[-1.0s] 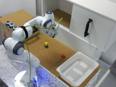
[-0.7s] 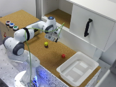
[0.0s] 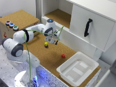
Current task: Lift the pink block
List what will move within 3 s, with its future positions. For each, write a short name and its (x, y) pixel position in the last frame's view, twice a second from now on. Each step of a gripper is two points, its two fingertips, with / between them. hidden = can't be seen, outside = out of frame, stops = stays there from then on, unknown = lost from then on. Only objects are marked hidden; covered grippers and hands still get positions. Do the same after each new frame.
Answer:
gripper: (58, 41)/(52, 38) (59, 43)/(53, 41) (63, 49)/(58, 47) (65, 53)/(59, 51) (66, 55)/(60, 52) (66, 56)/(60, 53) (64, 55)/(62, 54)

